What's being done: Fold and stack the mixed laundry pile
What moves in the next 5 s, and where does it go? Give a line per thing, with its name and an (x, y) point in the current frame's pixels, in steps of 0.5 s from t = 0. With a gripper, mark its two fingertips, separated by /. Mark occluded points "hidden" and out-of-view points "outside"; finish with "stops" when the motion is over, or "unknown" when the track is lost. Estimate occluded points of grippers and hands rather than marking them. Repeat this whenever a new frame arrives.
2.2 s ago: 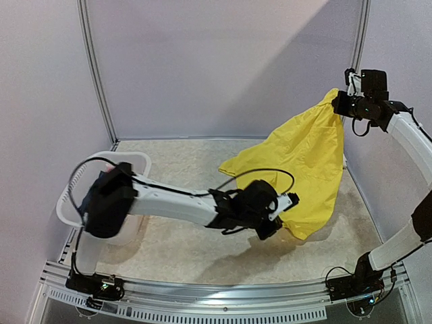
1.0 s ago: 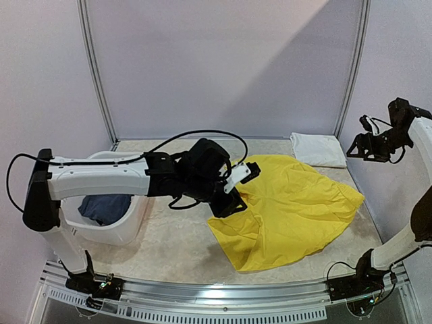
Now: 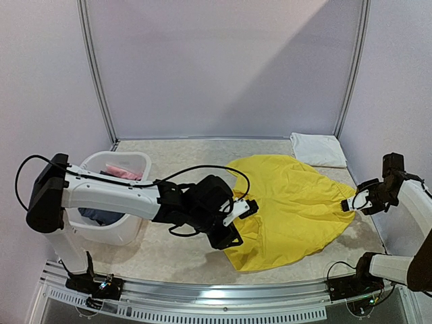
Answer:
yellow shorts: (282, 210) (281, 210) (283, 210) (283, 212) (284, 213) (284, 213) (276, 180) (255, 147) (219, 137) (218, 163) (232, 180)
robot's left gripper: (236, 234)/(242, 244) (236, 232)/(242, 242) (240, 233)/(246, 244) (242, 249)/(250, 258) (241, 257)/(249, 265) (245, 265)/(245, 265) (212, 178)/(212, 178) (165, 90)/(165, 90) (113, 43)/(113, 43) (135, 41)/(135, 41) (161, 107)/(161, 107)
robot's right gripper: (361, 208)/(357, 193) (359, 206)/(358, 199) (362, 189)/(362, 186) (359, 203)/(359, 201) (358, 205)/(358, 203) (359, 204)/(358, 202) (367, 136)/(368, 134) (361, 102)/(361, 101) (341, 90)/(341, 88) (332, 105)/(332, 102) (313, 150)/(313, 149)

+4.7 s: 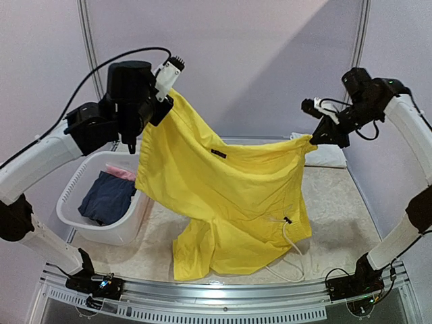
yellow shorts: (223, 194) (239, 168) (229, 174) (218, 181) (228, 213) (243, 198) (246, 192) (246, 192) (246, 192) (248, 192) (249, 195)
robot's left gripper: (157, 89)/(157, 89) (158, 101)/(158, 101) (109, 68)/(109, 68) (131, 34)/(131, 34) (211, 143)/(211, 143) (191, 121)/(197, 122) (185, 145)/(199, 148) (182, 196)/(195, 201) (180, 222)/(195, 225) (192, 232)/(195, 232) (190, 170)/(190, 170)
robot's right gripper: (311, 142)/(311, 140) (315, 123)/(315, 122) (314, 110)/(314, 108) (330, 99)/(329, 97) (307, 187)/(307, 186) (307, 158)/(309, 158) (315, 160)/(323, 159) (316, 199)/(321, 196) (311, 209)/(315, 206) (311, 211)/(311, 211) (323, 207)/(323, 207)

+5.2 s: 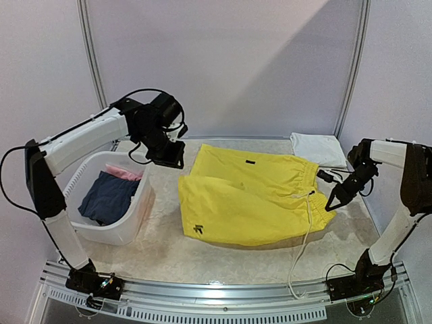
yellow shorts: (250, 197) (250, 207) (251, 209) (251, 210) (255, 214) (258, 218) (258, 218) (255, 216) (248, 213) stops
robot's left gripper: (177, 167)/(183, 168) (176, 211)/(187, 215) (208, 252)/(217, 260) (208, 266)/(214, 272) (214, 260)/(216, 264) (208, 175)/(219, 180) (208, 183)/(218, 185) (195, 184)/(205, 184) (190, 154)/(200, 154) (202, 153)/(210, 151) (197, 159)/(205, 156)
robot's right gripper: (327, 209)/(328, 209) (330, 218)/(333, 216) (334, 207)/(338, 203) (329, 223)/(329, 222) (342, 225)/(345, 219) (327, 176)/(331, 172) (314, 182)/(318, 181) (307, 180)/(313, 177) (303, 177)/(309, 175) (304, 170)/(310, 167) (304, 175)/(310, 172)

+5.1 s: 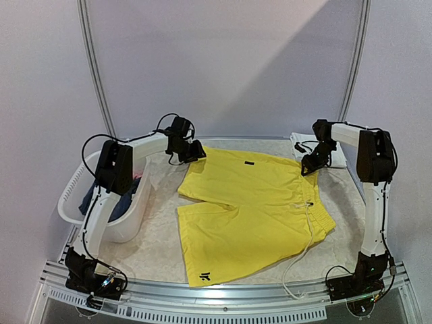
yellow shorts: (248, 212) (249, 213) (249, 213) (249, 213) (249, 213) (249, 213) (250, 214) (253, 209) (255, 204) (256, 198) (253, 187)
robot's left gripper: (196, 159)/(204, 156) (193, 148)/(203, 148) (208, 201)/(214, 211) (198, 255)/(199, 267) (196, 268)/(197, 280) (192, 275)/(193, 289) (195, 280)/(195, 291) (192, 273)/(192, 273) (184, 206)/(184, 206) (202, 163)/(202, 163) (213, 132)/(213, 132)
robot's right gripper: (303, 175)/(310, 172) (309, 172)/(317, 168) (330, 209)/(333, 199) (335, 241)/(332, 230) (331, 240)/(327, 229) (328, 231)/(327, 229) (329, 234)/(328, 233) (330, 238)/(330, 236) (330, 244)/(329, 243) (327, 240)/(327, 239) (323, 210)/(322, 209)

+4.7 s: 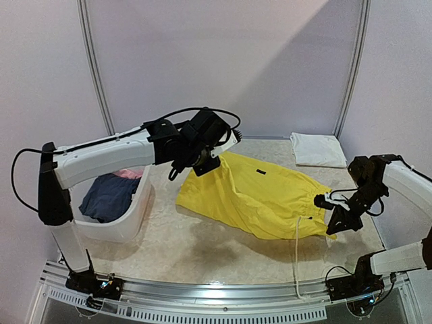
yellow shorts: (257, 196) (251, 183) (252, 182) (254, 178) (254, 174) (255, 170) (260, 182) (261, 181) (258, 183) (255, 189) (254, 193)
robot's left gripper: (207, 153)/(207, 153) (214, 125)/(214, 125) (219, 126)/(219, 126) (231, 132)/(231, 132) (230, 131)/(230, 131) (216, 108)/(216, 108) (205, 132)/(205, 132) (192, 134)/(192, 134) (195, 139)/(195, 139) (188, 144)/(188, 144) (196, 133)/(196, 133)
robot's right gripper: (328, 232)/(328, 231) (321, 201)/(320, 200) (319, 191)/(319, 190) (319, 184)/(319, 185) (320, 184)/(320, 184) (324, 191)/(324, 191) (327, 205)/(327, 204) (331, 206)/(331, 205) (336, 207)/(335, 206) (340, 207)/(340, 205) (330, 211)/(330, 210)

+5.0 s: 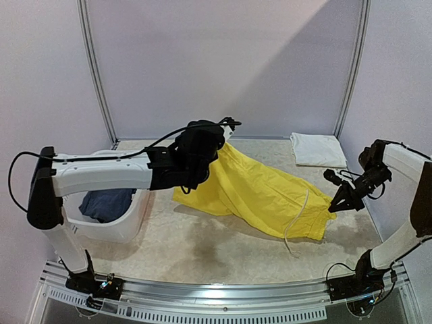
yellow shorts: (254, 193) (254, 187) (254, 180) (257, 178) (264, 174) (269, 172) (266, 176) (266, 176) (264, 176) (255, 181) (255, 183)
robot's left gripper: (197, 133)/(197, 133) (210, 124)/(210, 124) (213, 125)/(213, 125) (215, 134)/(215, 134) (214, 140)/(214, 140) (216, 140)/(216, 140) (206, 135)/(214, 147) (210, 126)/(223, 136) (214, 168)/(225, 172) (200, 170)/(212, 174) (207, 174)/(218, 181)
robot's right gripper: (330, 210)/(330, 209) (325, 200)/(325, 200) (320, 191)/(320, 191) (321, 184)/(321, 184) (327, 169)/(327, 169) (330, 160)/(331, 160) (327, 163)/(335, 163) (329, 177)/(336, 175) (324, 191)/(330, 188) (312, 215)/(317, 212) (324, 191)/(330, 186)

